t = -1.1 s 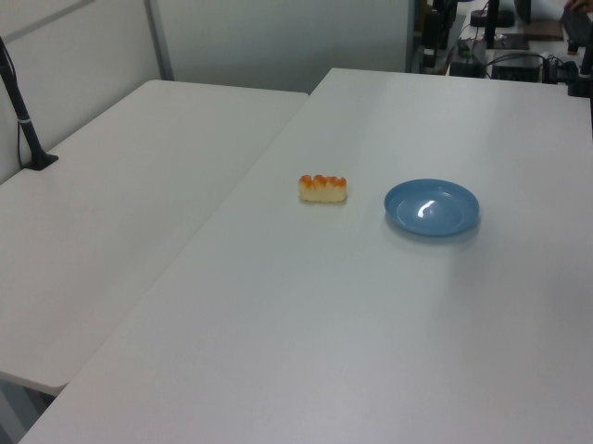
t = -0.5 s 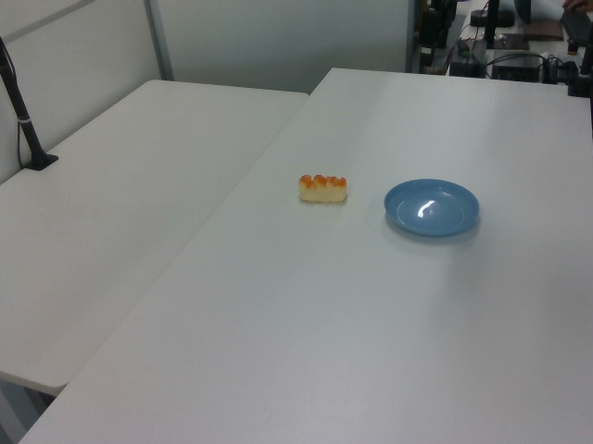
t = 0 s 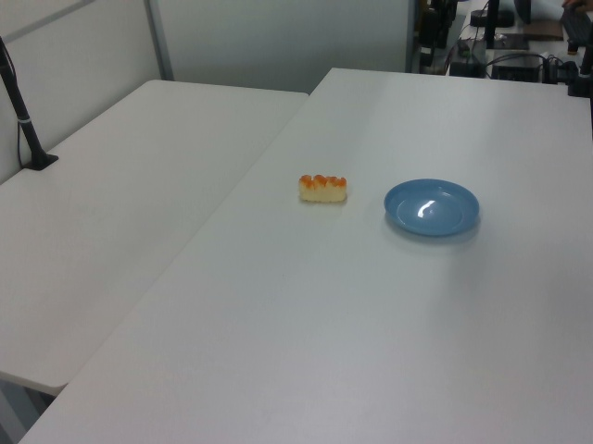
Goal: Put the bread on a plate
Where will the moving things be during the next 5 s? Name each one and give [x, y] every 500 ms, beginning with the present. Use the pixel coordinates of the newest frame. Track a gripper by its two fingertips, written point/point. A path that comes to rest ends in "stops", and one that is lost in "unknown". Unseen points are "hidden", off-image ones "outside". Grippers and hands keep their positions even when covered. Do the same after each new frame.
gripper: [439, 49]/[425, 65] [439, 49]/[425, 66] [439, 50]/[427, 67] [442, 53]/[432, 71] [415, 80]/[404, 98] [371, 122]/[361, 144] [354, 150]/[347, 174] [340, 163]/[333, 186] [334, 177]/[325, 201] [336, 175]/[327, 198] [332, 186]/[329, 194]

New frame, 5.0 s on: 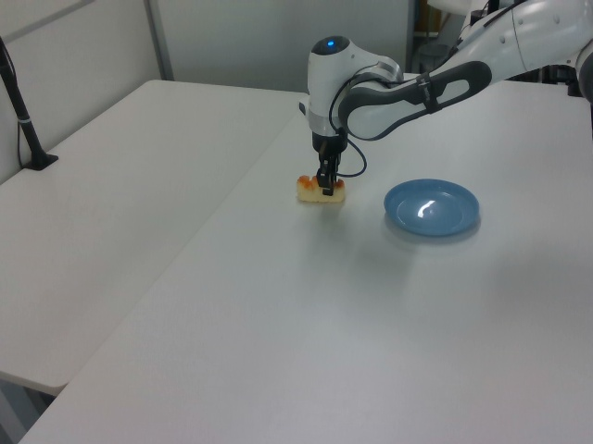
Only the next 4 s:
yellow bread with orange top: [321, 189] [322, 170] [377, 120] [418, 121] [423, 151] [424, 174] [428, 200] [429, 206] [429, 206]
gripper: [332, 185]/[329, 194] [331, 168]/[328, 175] [389, 116]/[386, 123] [430, 117]/[428, 124] [435, 148]/[433, 155] [437, 169]/[433, 180] [438, 163]/[432, 182] [437, 80]/[421, 104] [450, 25]/[433, 43]

